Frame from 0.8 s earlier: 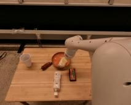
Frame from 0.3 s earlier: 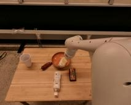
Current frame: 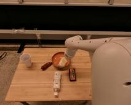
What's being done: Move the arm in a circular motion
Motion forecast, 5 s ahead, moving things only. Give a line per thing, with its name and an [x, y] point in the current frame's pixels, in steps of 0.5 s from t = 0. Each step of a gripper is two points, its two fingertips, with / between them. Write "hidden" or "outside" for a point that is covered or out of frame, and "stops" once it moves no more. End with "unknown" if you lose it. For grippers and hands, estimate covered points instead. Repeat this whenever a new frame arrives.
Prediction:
robot's right gripper: [62, 65]/[70, 58] [62, 65]/[70, 58] [62, 65]/[70, 58] [62, 65]/[70, 57] [67, 63]/[75, 57] [75, 57]/[83, 52] [69, 53]/[76, 47] [58, 51]/[63, 44] [51, 56]/[55, 47] [44, 66]/[47, 55] [51, 70]/[54, 59]

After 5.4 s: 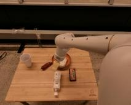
robot's right gripper: [54, 71]/[58, 60] [53, 71]/[58, 60] [59, 75]/[64, 64] [68, 71]/[74, 62] [71, 62]/[76, 54] [63, 58]/[67, 50] [50, 58]/[53, 49] [37, 63]/[37, 53] [30, 74]/[27, 62] [36, 87]/[31, 73] [54, 90]/[51, 74]

